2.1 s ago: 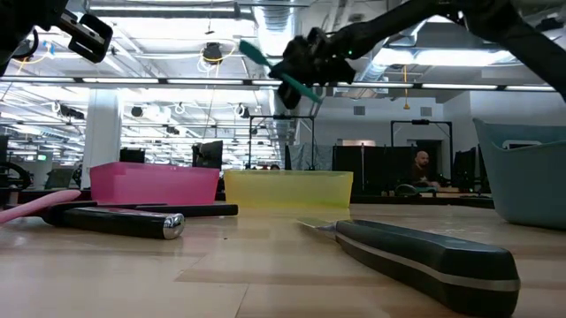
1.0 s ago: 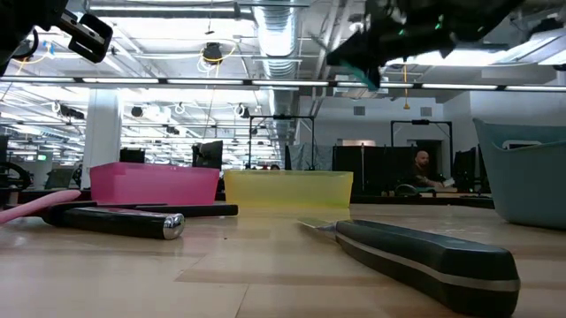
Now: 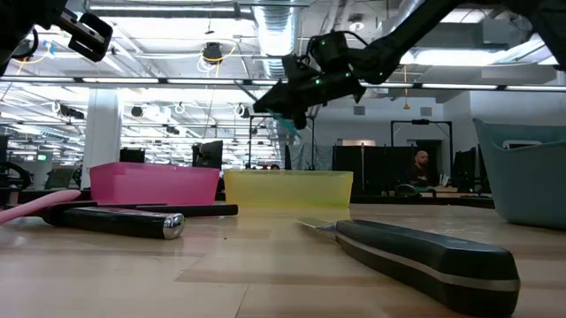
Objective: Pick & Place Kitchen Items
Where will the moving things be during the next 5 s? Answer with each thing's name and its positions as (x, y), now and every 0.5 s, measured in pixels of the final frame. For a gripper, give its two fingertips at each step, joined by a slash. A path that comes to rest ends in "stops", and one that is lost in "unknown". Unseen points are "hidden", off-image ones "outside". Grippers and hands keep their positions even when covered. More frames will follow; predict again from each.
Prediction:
teal spatula: (269, 110) (284, 136) (295, 155) (297, 169) (300, 185) (304, 195) (305, 200) stops
robot's right gripper: (253, 102)/(253, 103) (263, 125)/(264, 126) (285, 160)/(286, 161) (284, 170)/(286, 171) (283, 176)/(287, 177) (273, 122)/(282, 128) (274, 19)/(281, 32) outside outside outside outside

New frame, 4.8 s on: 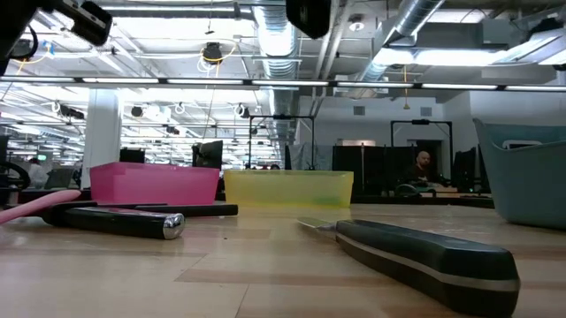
pink spatula: (16, 212) (16, 212) (16, 212) (16, 212) (16, 212) (16, 212) (16, 212) (18, 212) (21, 217) (18, 226) (66, 145)
robot's left gripper: outside outside outside outside outside (113, 48)/(42, 13) (72, 161)/outside (51, 222)/outside (43, 230)/outside outside (36, 199)/(33, 199)

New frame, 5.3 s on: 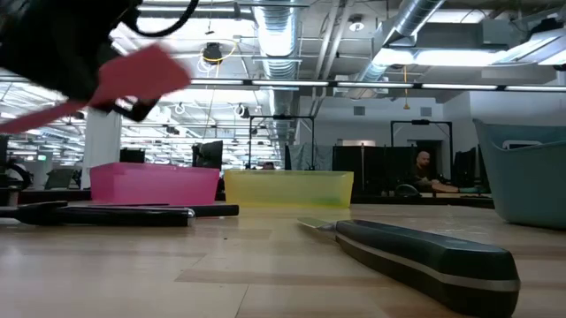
pink spatula: (97, 93) (150, 33) hidden (219, 30) (252, 89) (285, 148) (286, 156) (285, 168) (285, 177) (285, 200) (285, 200)
robot's left gripper: (102, 100)/(100, 99) outside outside (278, 27)/(279, 27) (299, 108)/(300, 108) (300, 142)/(300, 142) (297, 154)/(297, 154) (294, 166)/(294, 166) (289, 170)/(291, 170) (290, 145)/(297, 144) (293, 61)/(297, 55)

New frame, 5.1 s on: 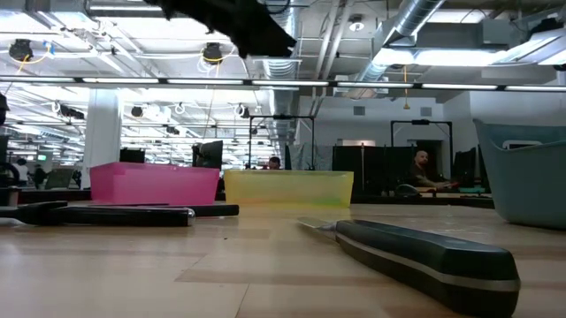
black utensil with chrome end cap: (88, 216) (88, 216) (88, 216) (88, 216) (88, 216) (88, 216) (87, 216) (86, 216) (86, 215) (85, 214) (91, 166)
robot's left gripper: (289, 53)/(293, 45) (268, 36)/(266, 17) (218, 35)/(208, 10) (175, 45)/(154, 14) (155, 101)/(138, 82) (133, 145)/(108, 135) (146, 190)/(119, 191) (119, 219)/(94, 221) (112, 224)/(93, 226) (104, 229)/(93, 230) (109, 193)/(101, 192)

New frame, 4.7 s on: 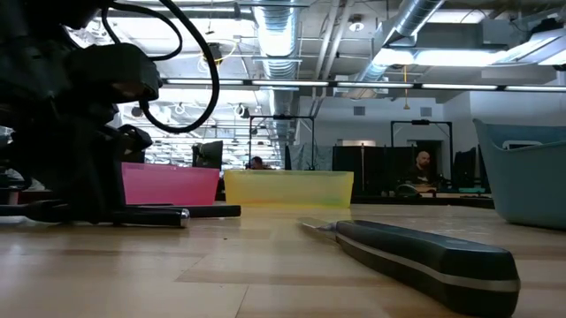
black utensil with chrome end cap: (85, 214) (96, 134) hidden hidden hidden (163, 30) (155, 60) (157, 87) (153, 129) (150, 164) (150, 176)
robot's left gripper: (102, 228)/(93, 229) (141, 131)/(136, 125) outside outside outside (174, 19)/(179, 16) (160, 45)/(166, 44) (164, 70)/(170, 70) (166, 126)/(171, 124) (159, 163)/(164, 162) (154, 180)/(160, 179)

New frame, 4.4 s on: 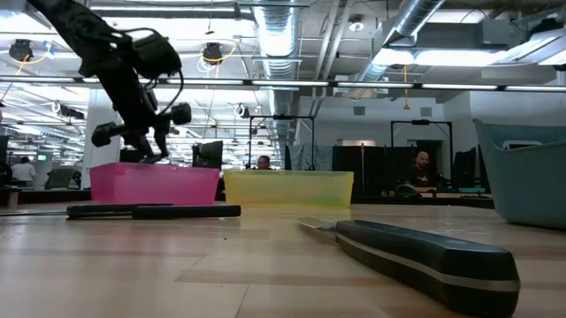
black utensil with chrome end cap: (150, 162) (150, 174) (150, 186) (150, 196) stops
small black knife: (120, 209) (120, 209) (120, 209) (120, 209) (120, 209) (120, 209) (120, 209) (122, 187) (124, 158) (126, 141) hidden
robot's left gripper: (160, 156)/(166, 154) (154, 177)/(160, 176) (152, 182)/(158, 182) (155, 178)/(170, 176) (189, 85)/(195, 69) (165, 118)/(165, 103) (143, 195)/(143, 193) (127, 219)/(127, 223) (126, 207)/(126, 207) (173, 36)/(173, 32) outside

